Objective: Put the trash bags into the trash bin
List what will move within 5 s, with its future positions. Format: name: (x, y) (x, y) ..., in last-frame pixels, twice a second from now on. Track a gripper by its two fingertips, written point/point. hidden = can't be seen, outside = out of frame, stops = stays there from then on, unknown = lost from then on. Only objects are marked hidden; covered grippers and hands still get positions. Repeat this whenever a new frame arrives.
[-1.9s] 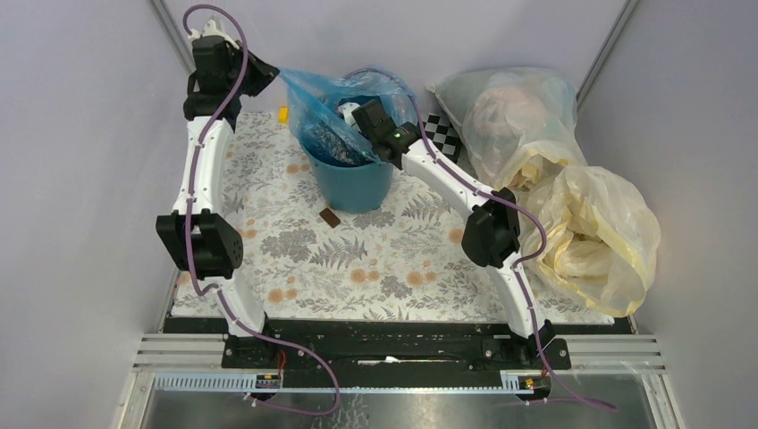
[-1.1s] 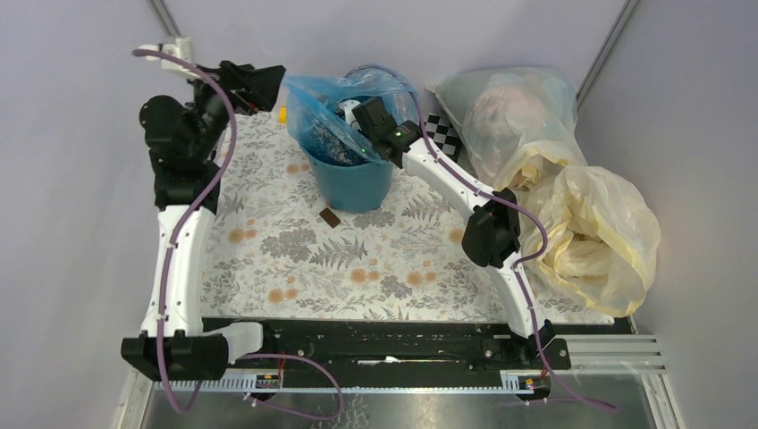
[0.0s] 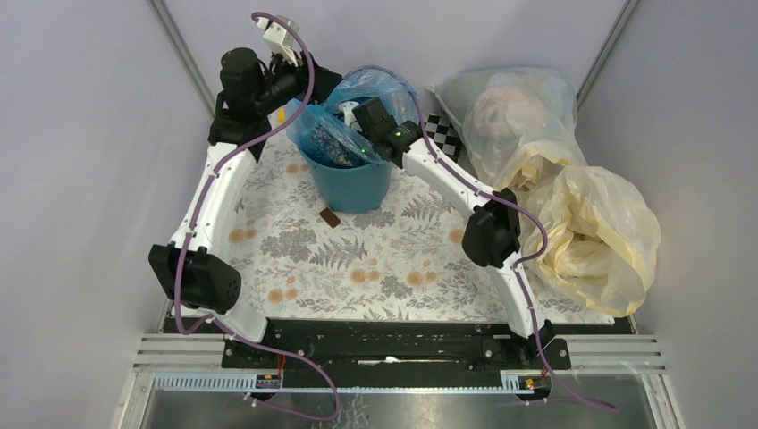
blue plastic trash bag: (352, 116) (352, 116) (351, 116) (349, 115) (349, 115) (352, 117) (353, 111) (351, 109) (336, 119) stops
robot's left gripper: (329, 70)/(341, 75) (338, 78)/(338, 78) (344, 47)/(344, 47) (329, 64)/(342, 63) (318, 63)/(337, 66) (336, 87)/(348, 88) (340, 72)/(340, 72) (338, 59)/(338, 59) (316, 71)/(316, 71) (317, 80)/(317, 80) (318, 83)/(318, 83)
robot's right gripper: (340, 174)/(356, 165) (340, 174)/(355, 165) (340, 174)/(356, 166) (342, 176)/(357, 167) (342, 176)/(357, 167) (342, 176)/(357, 167) (343, 177)/(358, 168) (348, 179)/(361, 169) (345, 161)/(361, 150) (339, 140)/(364, 128) (335, 117)/(366, 121)

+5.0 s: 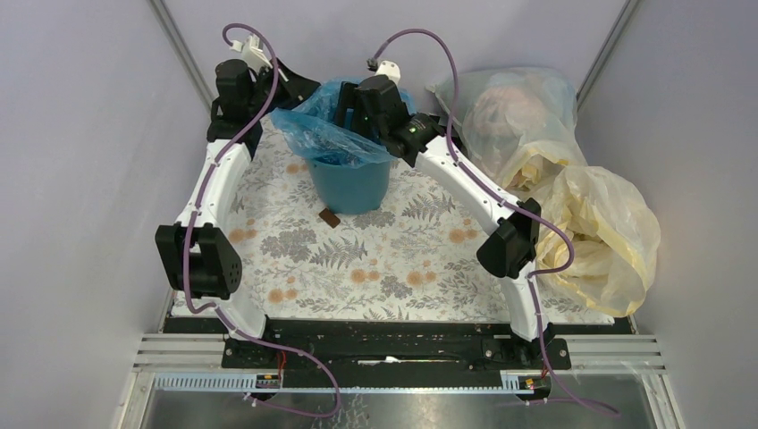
blue plastic trash bag: (340, 121) (336, 126) (336, 116) (351, 109) (346, 116) (339, 124) (338, 128) (341, 130) (344, 133) (341, 142) (339, 146)
robot's left gripper: (318, 83)/(318, 83) (318, 88)/(318, 88) (318, 91)/(318, 91) (316, 91)/(316, 91) (308, 94)/(308, 94) (293, 93)/(293, 93) (293, 105)/(293, 105) (292, 102)/(292, 102) (281, 100)/(281, 100) (274, 111)/(274, 111) (281, 119)/(281, 119)
robot's right gripper: (335, 117)/(366, 121) (323, 109)/(351, 115) (327, 91)/(350, 83) (350, 88)/(379, 81) (334, 112)/(356, 108) (357, 115)/(386, 112) (399, 116)/(425, 133) (381, 125)/(397, 150) (391, 162)/(392, 164) (379, 176)/(390, 183) (373, 186)/(391, 187)

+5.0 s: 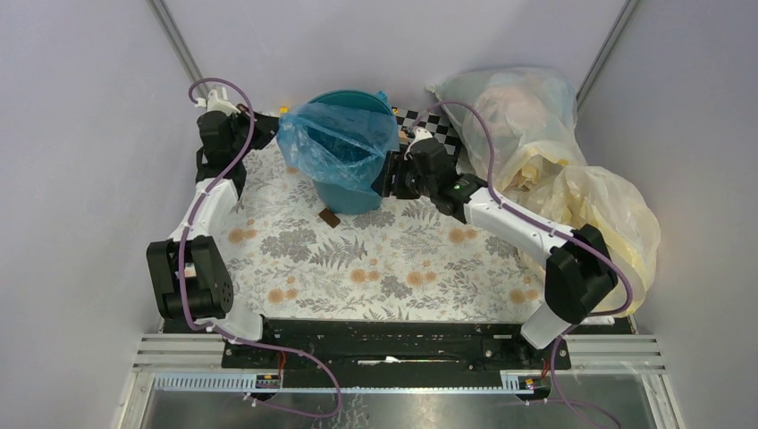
robot's left gripper: (281, 119)/(281, 119) (271, 131)/(288, 115) (236, 135)/(256, 110) (284, 145)/(307, 126) (279, 178)/(295, 168) (277, 190)/(282, 184) (288, 185)/(290, 182) (300, 189)/(300, 188) (301, 182)/(304, 178) (298, 177)/(302, 172) (296, 176)/(301, 170)
robot's right gripper: (373, 186)/(391, 187) (374, 191)/(394, 189) (371, 188)/(393, 185) (370, 188)/(393, 185) (370, 189)/(394, 185) (377, 184)/(404, 179) (394, 167)/(421, 163) (409, 149)/(420, 149) (410, 137)/(429, 138) (411, 134)/(437, 131) (382, 121)/(406, 101)

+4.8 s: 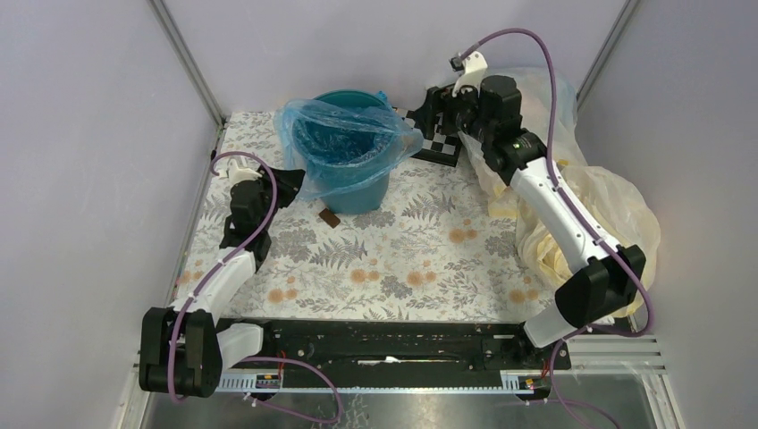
blue plastic trash bag: (343, 147) (342, 148) (341, 146) (342, 137) (344, 132) (348, 135) (362, 155) (374, 170) (374, 175) stops
teal trash bin: (346, 153) (346, 153) (346, 153) (346, 153) (346, 152) (349, 152) (364, 167) (374, 182) stops
robot's left gripper: (297, 175)/(301, 170) (295, 177)/(299, 172) (290, 172)/(295, 166) (282, 154)/(284, 151) (285, 136)/(288, 133) (302, 128)/(307, 121) (335, 142)/(338, 137) (350, 161)/(352, 159) (336, 170)/(338, 169) (308, 189)/(320, 177) (283, 192)/(301, 172)
robot's right gripper: (412, 115)/(438, 105) (362, 145)/(382, 118) (384, 115)/(384, 115) (401, 81)/(401, 81) (397, 90)/(397, 90) (387, 107)/(387, 107) (404, 138)/(404, 138) (421, 164)/(421, 164) (420, 175)/(420, 175) (429, 181)/(437, 182) (431, 187)/(455, 188)

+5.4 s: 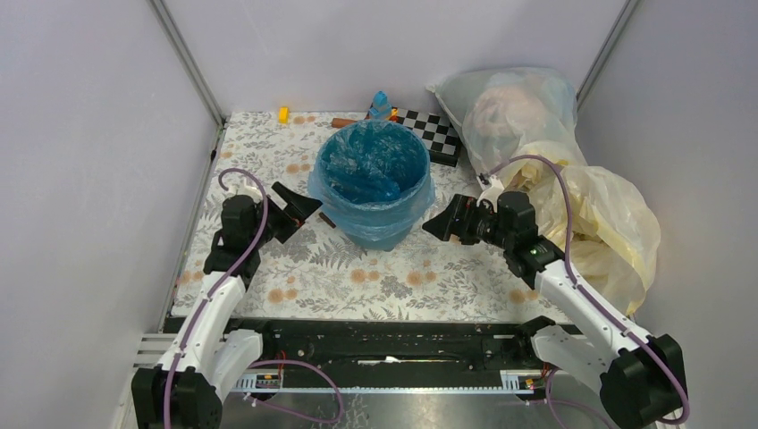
robot's left gripper: (304, 219)/(320, 201) (318, 225)/(330, 207) (321, 244)/(333, 227) (306, 242)/(323, 224) (294, 229)/(312, 210) (290, 200)/(304, 179) (312, 186)/(323, 168) (315, 199)/(327, 181) (304, 196)/(319, 176) (296, 187)/(311, 167) (289, 182)/(304, 163)
robot's right gripper: (424, 225)/(445, 227) (413, 212)/(429, 221) (408, 227)/(425, 239) (416, 222)/(437, 231) (447, 173)/(467, 173) (383, 155)/(383, 155) (372, 184)/(372, 184) (375, 207)/(375, 207) (374, 213)/(374, 213) (379, 224)/(379, 224) (380, 229)/(380, 229)

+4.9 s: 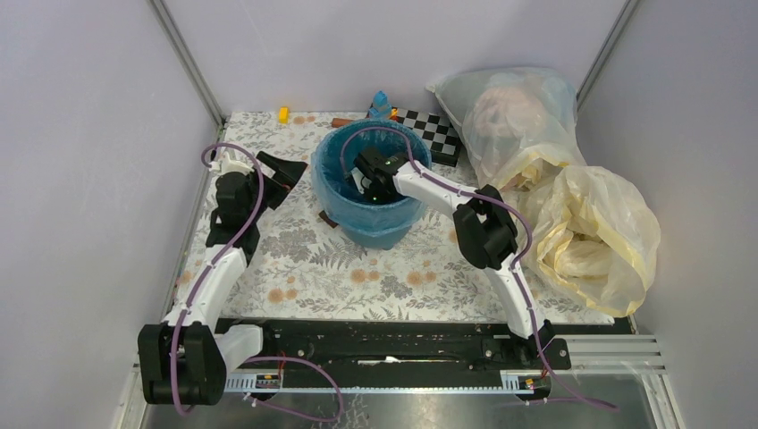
robot's left gripper: (289, 182)/(304, 163) (292, 174)/(307, 156) (297, 155)/(310, 134) (327, 191)/(339, 168) (297, 205)/(307, 180) (288, 189)/(295, 167) (309, 189)/(316, 169) (301, 193)/(311, 170) (287, 186)/(301, 163) (290, 155)/(315, 138) (320, 164)/(335, 158)
robot's right gripper: (380, 228)/(380, 228) (381, 231)/(381, 231) (380, 231)/(380, 231) (380, 231)/(380, 231) (380, 231)/(380, 231) (379, 225)/(379, 225) (380, 223)/(380, 223) (378, 214)/(379, 213) (373, 185)/(377, 182) (395, 158)/(431, 144) (426, 149)/(467, 141)

